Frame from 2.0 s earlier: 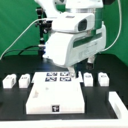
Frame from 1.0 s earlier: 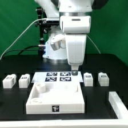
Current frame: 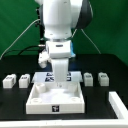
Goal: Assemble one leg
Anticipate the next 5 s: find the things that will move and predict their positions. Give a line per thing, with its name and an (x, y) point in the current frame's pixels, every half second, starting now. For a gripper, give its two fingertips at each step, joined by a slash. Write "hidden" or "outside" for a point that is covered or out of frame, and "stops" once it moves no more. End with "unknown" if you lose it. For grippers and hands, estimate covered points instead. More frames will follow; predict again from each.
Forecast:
white square tabletop: (55, 98) (55, 98) (56, 99) (57, 99) (65, 103) (80, 108) (88, 108) stops
gripper: (61, 85)/(59, 76) (55, 89)/(55, 82) (55, 86)/(54, 85) (54, 86)/(54, 85) (62, 89)/(61, 88) (75, 95)/(75, 94) (81, 95)/(81, 94) (81, 95)/(80, 94) (81, 99)/(79, 90) (81, 100)/(79, 90) (83, 90)/(83, 81)

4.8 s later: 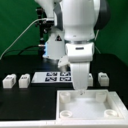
gripper: (81, 97)/(80, 87) (89, 84)/(96, 76) (101, 78)/(116, 73) (100, 77)/(118, 74) (100, 73)/(118, 71) (99, 74)/(117, 72) (97, 74)/(114, 74) (99, 77)/(115, 77) (99, 80)/(115, 79) (103, 79)/(111, 79) (103, 79)/(111, 79)

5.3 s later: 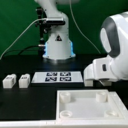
white table leg with tags: (105, 79) (102, 65) (98, 58) (101, 61) (112, 66) (118, 67) (116, 74) (115, 80) (112, 92) (113, 97) (112, 100)
gripper: (103, 79)/(111, 79) (100, 65)/(108, 64) (93, 53)/(103, 52) (94, 55)/(104, 54) (108, 57)/(119, 55) (110, 58)/(122, 56) (108, 65)/(120, 63) (108, 70)/(119, 68) (103, 83)/(115, 82) (105, 88)/(117, 86) (105, 92)/(116, 90)

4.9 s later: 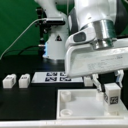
gripper: (105, 91)/(116, 89) (105, 93)/(116, 91) (100, 93)/(120, 90) (97, 94)/(122, 90) (100, 87)/(125, 83) (101, 84)/(126, 78) (101, 91)/(126, 85) (99, 92)/(124, 86) (100, 92)/(125, 86) (107, 90)/(119, 88) (108, 90)/(120, 90)

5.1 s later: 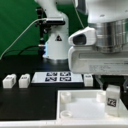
gripper: (108, 90)/(120, 91) (109, 89)/(118, 93) (117, 89)/(119, 95) (103, 89)/(121, 96) (97, 93)/(125, 93) (105, 94)/(118, 94) (107, 93)/(116, 96) (113, 92)/(114, 97) (108, 92)/(123, 100) (100, 94)/(126, 97) (101, 96)/(122, 96)

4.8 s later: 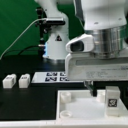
gripper: (97, 96)/(125, 96) (105, 96)/(117, 97) (108, 94)/(115, 98) (112, 95)/(112, 100) (106, 93)/(123, 101) (101, 95)/(126, 99) (105, 96)/(127, 97) (110, 95)/(120, 99) (113, 96)/(115, 101) (106, 95)/(118, 104) (99, 97)/(125, 101)

